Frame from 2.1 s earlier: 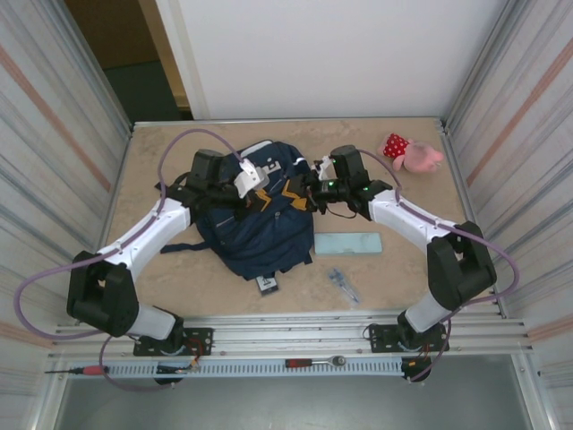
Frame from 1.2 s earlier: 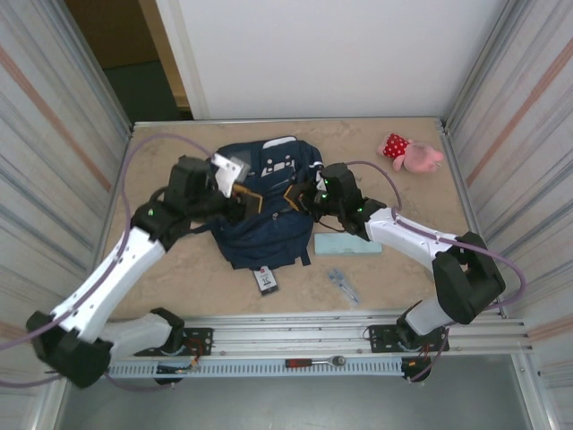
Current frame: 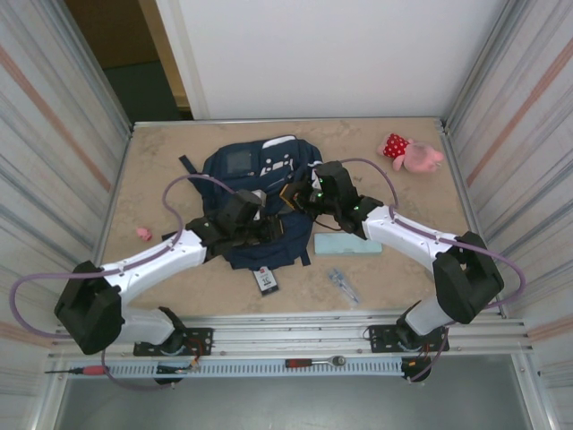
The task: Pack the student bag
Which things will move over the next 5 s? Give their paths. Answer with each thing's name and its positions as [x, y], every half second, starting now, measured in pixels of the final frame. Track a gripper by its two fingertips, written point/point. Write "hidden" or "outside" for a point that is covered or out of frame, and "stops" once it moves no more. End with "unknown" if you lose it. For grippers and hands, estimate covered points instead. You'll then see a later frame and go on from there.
navy blue backpack: [261, 202] [261, 202] [264, 201] [267, 200] [281, 198] [287, 198] stops
light blue pencil case: [347, 243] [347, 243] [347, 243] [347, 243] [357, 241] [363, 240] [366, 239] stops
robot's left gripper: [274, 230]/[281, 229] [268, 227]/[269, 227] [251, 231]/[251, 231] [266, 233]/[266, 233] [222, 214]/[222, 214] [257, 227]/[268, 230] [270, 228]/[280, 231] [279, 231]/[280, 231] [279, 231]/[279, 231] [276, 227]/[280, 229] [278, 224]/[279, 225]
robot's right gripper: [279, 193]/[280, 194] [284, 194]/[285, 195] [290, 186]/[296, 195] [276, 198]/[279, 202] [296, 180]/[296, 181] [301, 176]/[302, 176] [296, 171]/[297, 171] [295, 170]/[297, 173] [285, 198]/[286, 199] stops

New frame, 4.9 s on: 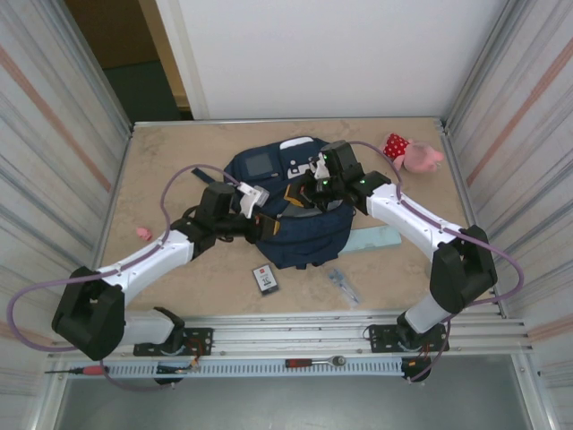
robot's left gripper: [279, 225]/[280, 226] [262, 219]/[263, 219] [234, 198]/[235, 198] [213, 187]/[228, 184] [223, 200]/[238, 199] [254, 214]/[269, 217] [310, 199]/[325, 208] [352, 228]/[367, 245] [364, 229]/[376, 253] [363, 226]/[372, 251] [364, 218]/[374, 246]
robot's right gripper: [284, 196]/[284, 196] [287, 186]/[287, 186] [289, 174]/[289, 175] [279, 158]/[279, 158] [265, 157]/[270, 162] [290, 214]/[303, 225] [343, 214]/[357, 231] [386, 230]/[395, 251] [393, 227]/[401, 249] stops

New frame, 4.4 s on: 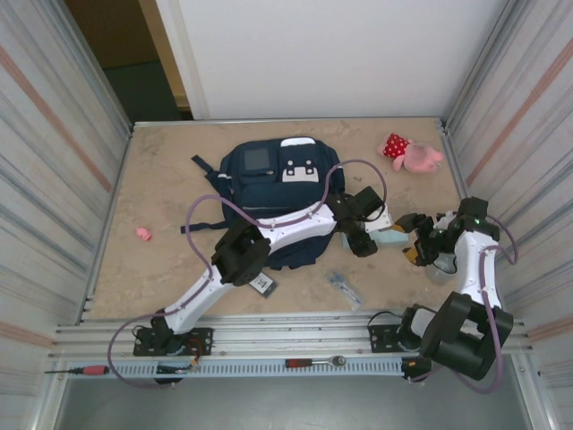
light blue pencil case: [375, 236] [375, 237] [374, 238] [373, 238] [373, 229] [370, 224] [365, 221] [360, 219] [355, 218] [337, 211] [299, 202]
robot's left gripper: [363, 227]/[372, 249] [364, 219]/[374, 247] [363, 224]/[371, 251] [361, 236]/[365, 253] [361, 226]/[369, 240] [355, 222]/[368, 239] [279, 188]/[292, 210] [266, 205]/[272, 230] [270, 214]/[271, 217] [269, 184]/[270, 185] [272, 181]/[273, 182]
robot's right gripper: [394, 226]/[403, 248] [395, 225]/[403, 247] [394, 226]/[403, 249] [392, 228]/[401, 250] [381, 220]/[389, 241] [383, 219]/[386, 226] [379, 211]/[382, 217] [368, 213]/[371, 219] [366, 214]/[370, 219] [344, 209]/[347, 214] [303, 203]/[305, 209]

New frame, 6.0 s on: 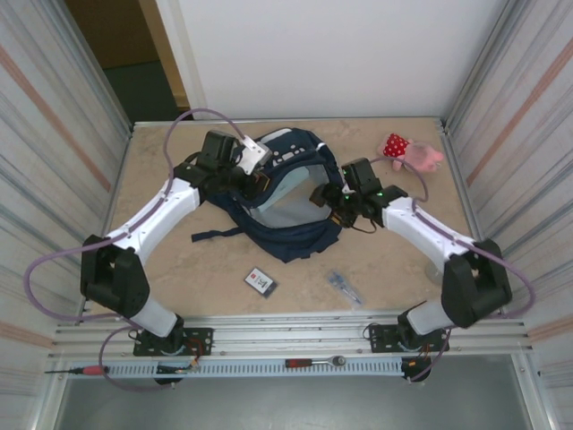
compass in clear plastic case: [345, 288] [345, 288] [345, 288] [346, 286] [331, 221] [297, 202] [286, 202] hidden hidden hidden hidden
robot's left gripper: [267, 179]/[268, 180] [265, 180]/[266, 181] [265, 182]/[266, 183] [265, 182]/[266, 183] [268, 185]/[269, 186] [269, 186]/[270, 187] [270, 190]/[271, 191] [239, 186]/[253, 192] [228, 191]/[239, 205] [243, 199]/[246, 217] [246, 196]/[250, 212]
robot's right gripper: [311, 200]/[328, 214] [336, 291]/[364, 289] [330, 293]/[354, 287] [335, 284]/[347, 282] [323, 211]/[333, 218] [300, 185]/[311, 202] [288, 182]/[300, 198] [294, 180]/[295, 181] [304, 175]/[304, 176] [304, 177]/[304, 177] [310, 181]/[310, 181]

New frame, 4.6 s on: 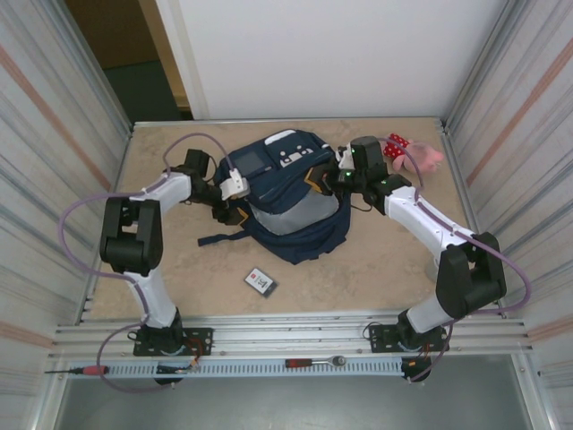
navy blue backpack: [287, 193] [288, 193] [289, 193] [289, 193] [286, 194] [278, 195] stops
robot's left gripper: [244, 198]/[248, 217] [248, 199]/[251, 212] [254, 205]/[255, 211] [256, 207]/[256, 207] [255, 209]/[255, 209] [262, 224]/[262, 224] [266, 226]/[266, 226] [246, 200]/[255, 217] [257, 204]/[261, 229] [254, 207]/[255, 215] [261, 211]/[261, 213]
robot's right gripper: [305, 177]/[306, 178] [310, 181]/[311, 181] [312, 185]/[312, 186] [314, 188]/[317, 194] [298, 216]/[301, 220] [298, 205]/[299, 206] [304, 197]/[305, 198] [302, 185]/[302, 185] [300, 182]/[301, 183] [304, 181]/[305, 182] [335, 177]/[346, 186]

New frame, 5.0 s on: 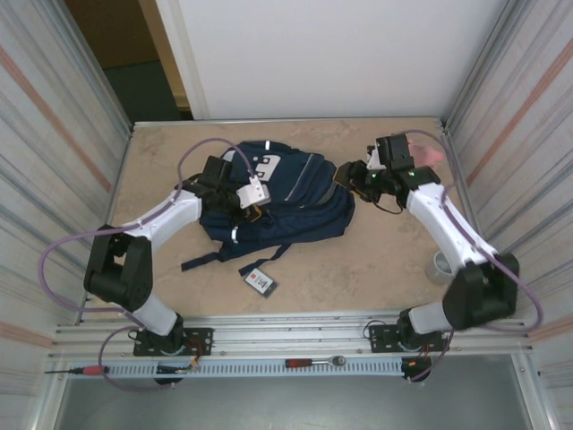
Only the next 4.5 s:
navy blue backpack: [275, 196] [276, 198] [278, 199] [280, 198] [278, 197] [272, 196] [267, 196] [277, 187] [286, 181] [286, 181]
robot's left gripper: [261, 211]/[261, 213] [265, 210]/[266, 211] [268, 210]/[268, 211] [270, 208]/[270, 209] [268, 207]/[269, 208] [244, 196]/[254, 207] [222, 237]/[240, 229] [229, 202]/[245, 191] [257, 222]/[272, 211] [271, 224]/[280, 213]
robot's right gripper: [335, 177]/[346, 186] [298, 223]/[312, 223] [270, 211]/[284, 210] [279, 204]/[281, 204] [304, 202]/[305, 202] [317, 213]/[318, 213] [307, 224]/[307, 224] [287, 229]/[287, 229] [275, 227]/[275, 227] [276, 228]/[276, 228]

